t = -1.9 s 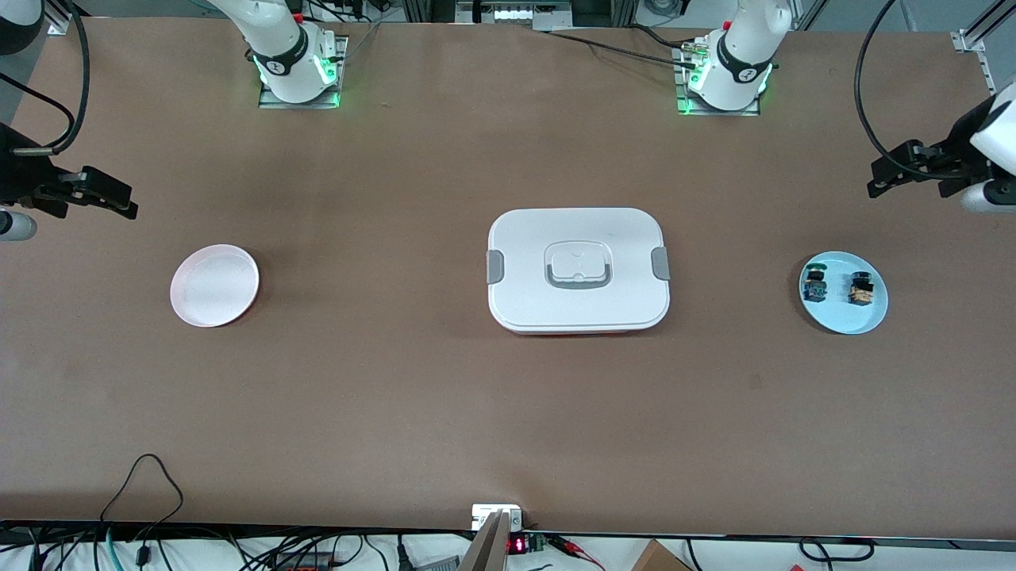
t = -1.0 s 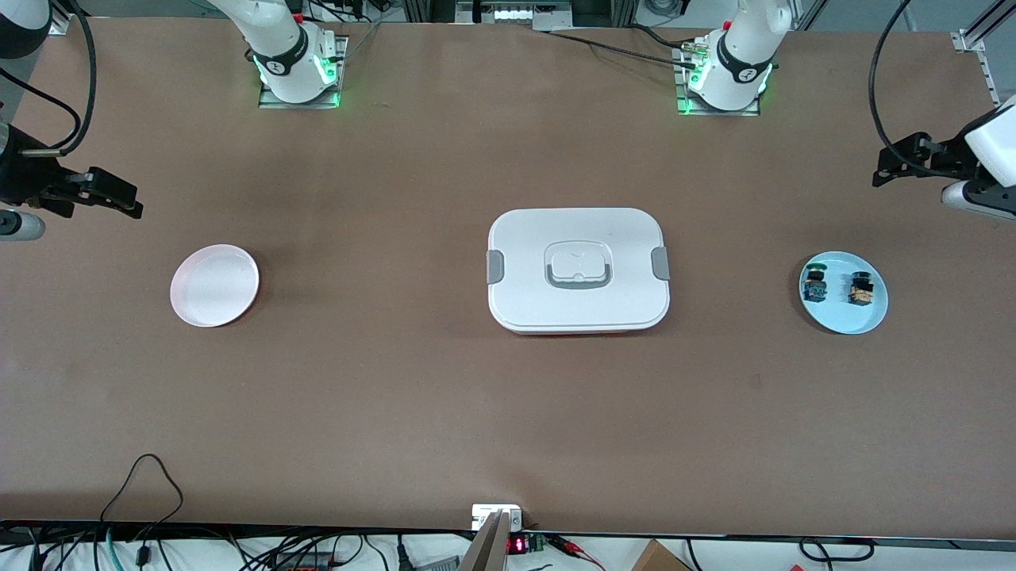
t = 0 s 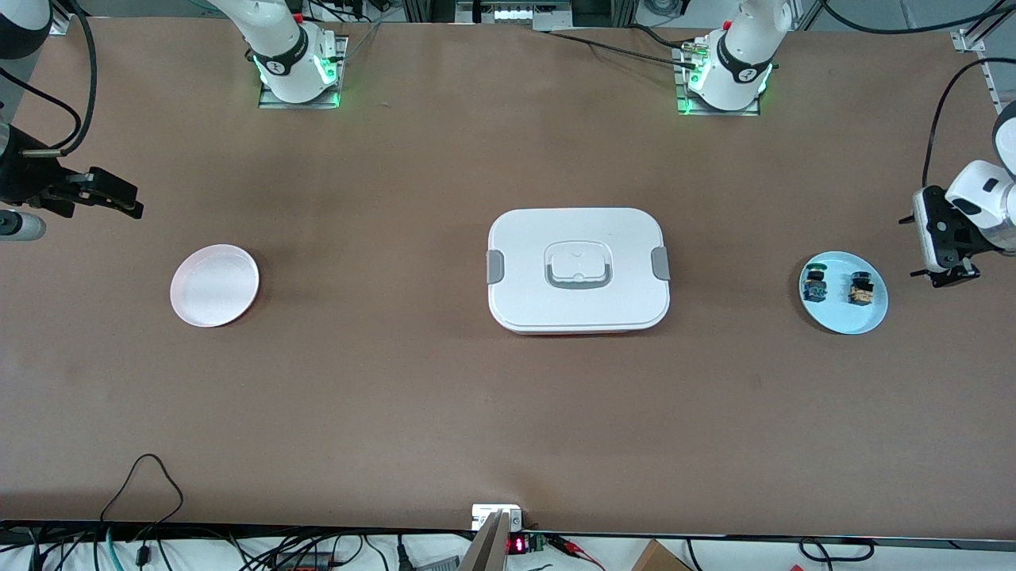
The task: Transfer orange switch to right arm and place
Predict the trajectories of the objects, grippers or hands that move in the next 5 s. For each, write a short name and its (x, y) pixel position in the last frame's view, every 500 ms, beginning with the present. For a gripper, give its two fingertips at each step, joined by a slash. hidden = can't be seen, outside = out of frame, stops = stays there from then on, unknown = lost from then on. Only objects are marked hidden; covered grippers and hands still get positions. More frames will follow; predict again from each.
orange and black switch: (860, 289) (860, 289) (860, 289) (860, 289) (860, 289) (860, 289) (859, 288) (838, 278) (783, 238) (728, 179) (671, 124)
robot's left gripper: (904, 226)/(915, 274) (897, 265)/(895, 307) (891, 272)/(891, 312) (870, 270)/(871, 309) (863, 270)/(866, 308) (858, 276)/(860, 310) (857, 280)/(858, 308) (846, 269)/(843, 298) (796, 218)/(783, 251) (734, 164)/(716, 200) (676, 89)/(660, 131)
robot's right gripper: (80, 215)/(142, 216) (80, 215)/(141, 216) (80, 215)/(142, 216) (79, 215)/(141, 216) (74, 214)/(136, 216) (70, 214)/(132, 216) (78, 208)/(139, 210) (77, 208)/(137, 210) (90, 208)/(148, 208) (158, 195)/(199, 185) (243, 184)/(267, 162)

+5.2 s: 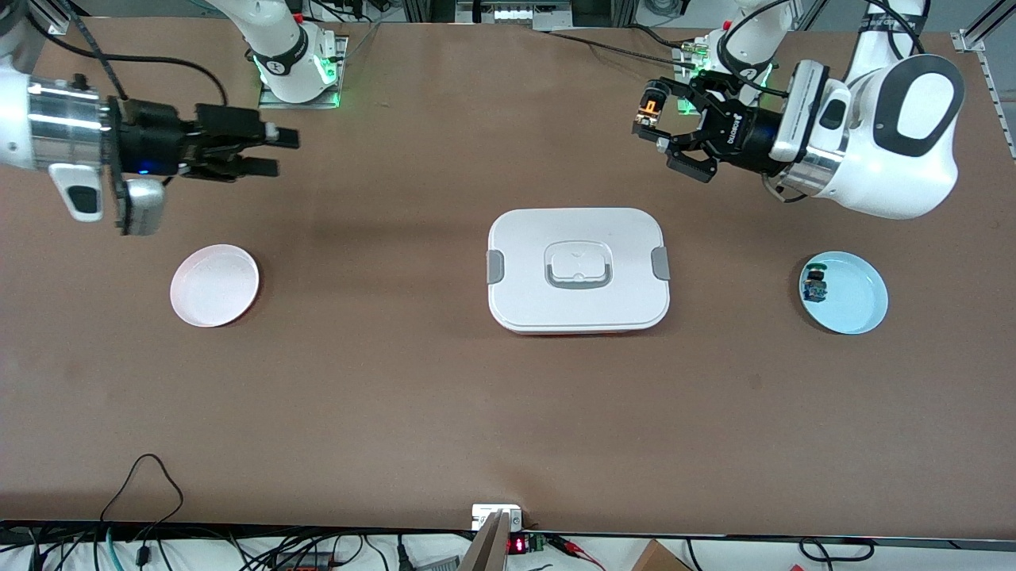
orange and black switch: (651, 106) (613, 104) (596, 103) stops
robot's left gripper: (657, 86)/(642, 128) (614, 83)/(600, 127) (600, 82)/(588, 127) stops
robot's right gripper: (281, 171)/(300, 145) (372, 151)/(377, 128) (444, 149)/(449, 133) (512, 136)/(522, 121) (551, 127)/(563, 114) (578, 110)/(591, 97) (570, 128)/(582, 116) (584, 117)/(588, 103) (583, 121)/(588, 102) (587, 119)/(593, 97) (589, 117)/(597, 95)

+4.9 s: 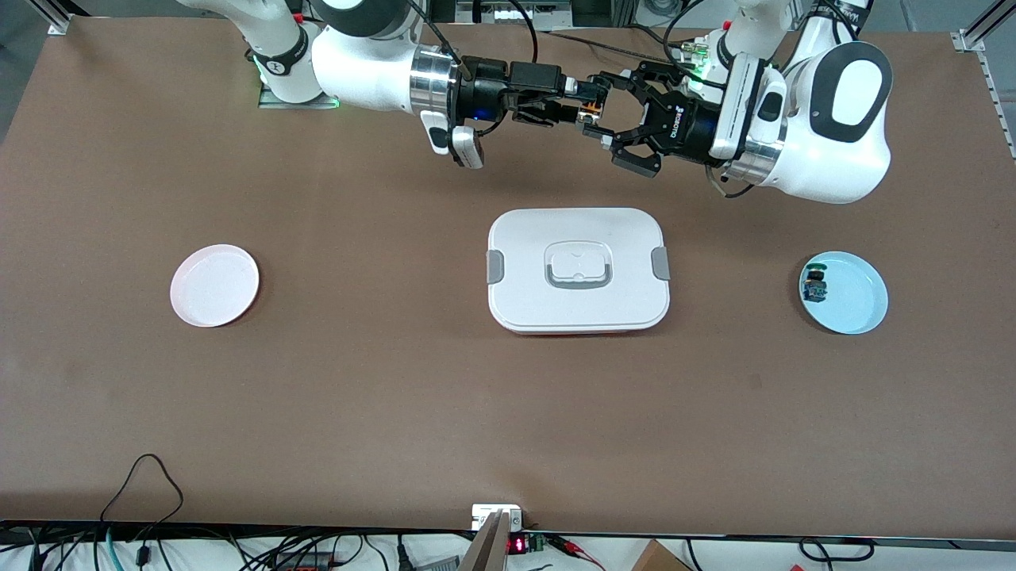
orange and black switch: (594, 103) (594, 103) (594, 103) (594, 103) (593, 103) (586, 102) (563, 114) (520, 133) (470, 140) (423, 147) (379, 153)
robot's left gripper: (598, 81)/(585, 126) (598, 80)/(585, 126) (598, 80)/(585, 126) (607, 78)/(592, 136) (670, 104)/(661, 168) (806, 127)/(806, 190) (891, 146)/(896, 205) (942, 150)/(952, 212) (941, 189)/(964, 253) (952, 247)/(1014, 308) (943, 188)/outside
robot's right gripper: (589, 117)/(597, 95) (594, 118)/(600, 102) (596, 118)/(600, 108) (596, 118)/(600, 108) (596, 116)/(600, 105) (593, 116)/(597, 104) (569, 129)/(572, 116) (526, 148)/(527, 135) (478, 157)/(478, 144) (426, 161)/(426, 149) (384, 167)/(387, 156)

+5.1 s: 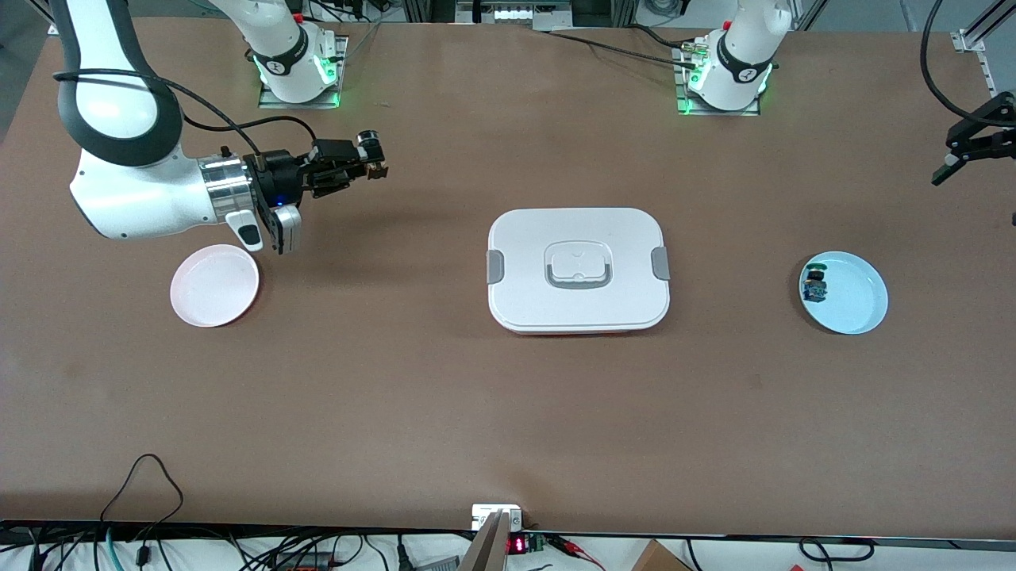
orange and black switch: (371, 154) (338, 160) (299, 176) (255, 204) (225, 238) (215, 258) (213, 270) (214, 277) (216, 282) stops
robot's left gripper: (936, 182)/(1010, 219) (908, 176)/(974, 185) (883, 175)/(951, 175) (880, 199)/(947, 199) (872, 206)/(938, 206) (880, 206)/(945, 205) (873, 207)/(938, 207) (864, 208)/(927, 209) stops
robot's right gripper: (378, 167)/(382, 156) (345, 171)/(352, 159) (300, 185)/(309, 170) (251, 222)/(260, 204) (223, 251)/(231, 232) (213, 272)/(219, 253) (213, 281)/(217, 263) (212, 294)/(215, 277) (219, 294)/(222, 277) (213, 301)/(219, 268) (195, 299)/(206, 259)

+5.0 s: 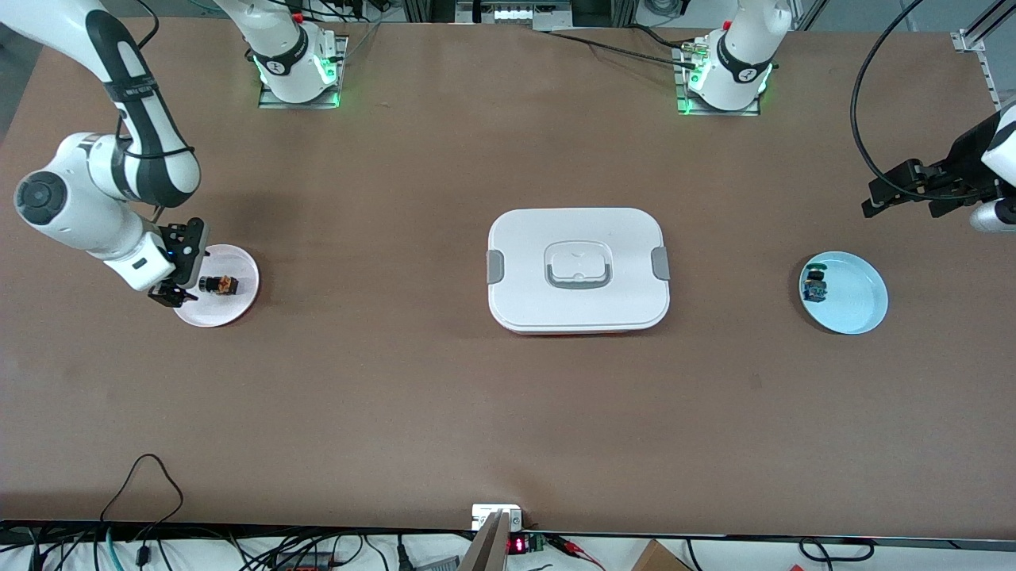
robot's right gripper: (194, 299)/(205, 259) (177, 292)/(201, 252) (185, 280)/(219, 248) (210, 264)/(249, 243) (188, 247)/(235, 229) (145, 209)/(197, 201) (115, 203)/(170, 195) (101, 203)/(158, 199) (121, 209)/(179, 209) (118, 211)/(175, 209) (85, 188)/(146, 184)

